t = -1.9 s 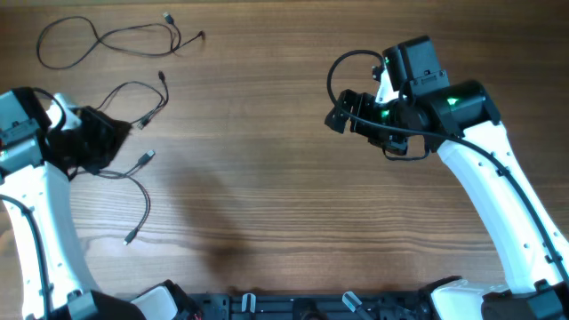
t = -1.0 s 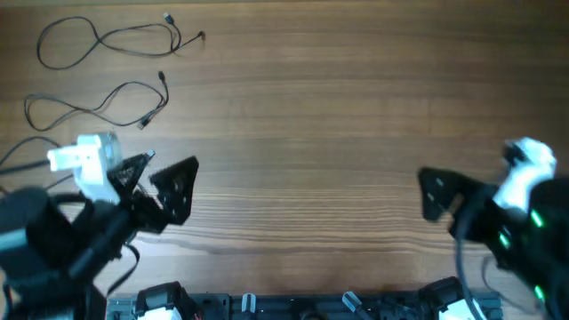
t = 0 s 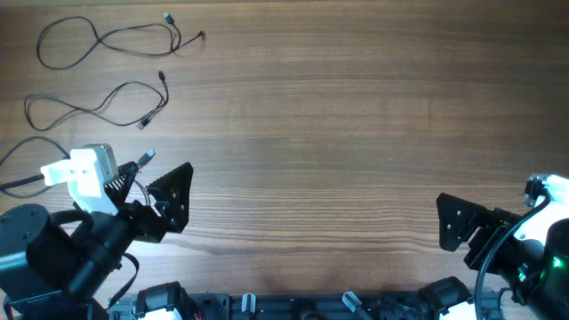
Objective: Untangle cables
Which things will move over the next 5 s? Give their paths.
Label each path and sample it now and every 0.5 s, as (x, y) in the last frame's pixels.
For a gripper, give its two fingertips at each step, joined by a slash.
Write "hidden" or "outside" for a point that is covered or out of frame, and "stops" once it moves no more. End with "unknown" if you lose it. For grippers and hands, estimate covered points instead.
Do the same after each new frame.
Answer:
robot's right gripper: (440, 197)/(492, 211) (440, 197)/(492, 211) (464, 192)/(521, 214) (459, 169)/(519, 177) (411, 175)/(464, 166) (408, 165)/(459, 155) (405, 164)/(455, 155) (411, 164)/(458, 162) stops

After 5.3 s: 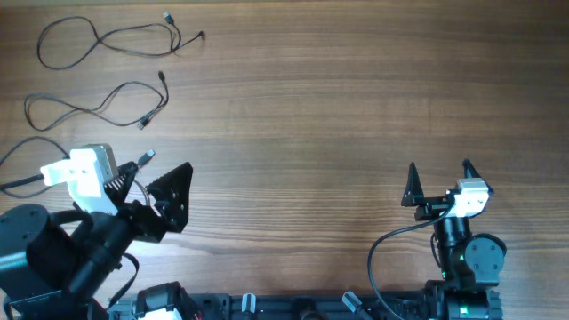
robot's left gripper: (138, 163)/(189, 164) (138, 163)/(189, 164) (153, 176)/(202, 179) (162, 170)/(211, 181) (172, 165)/(218, 178) (169, 156)/(216, 174) (168, 160)/(214, 173) (158, 160)/(204, 167) (152, 158)/(199, 163) (151, 169)/(198, 170) (136, 173)/(184, 167)

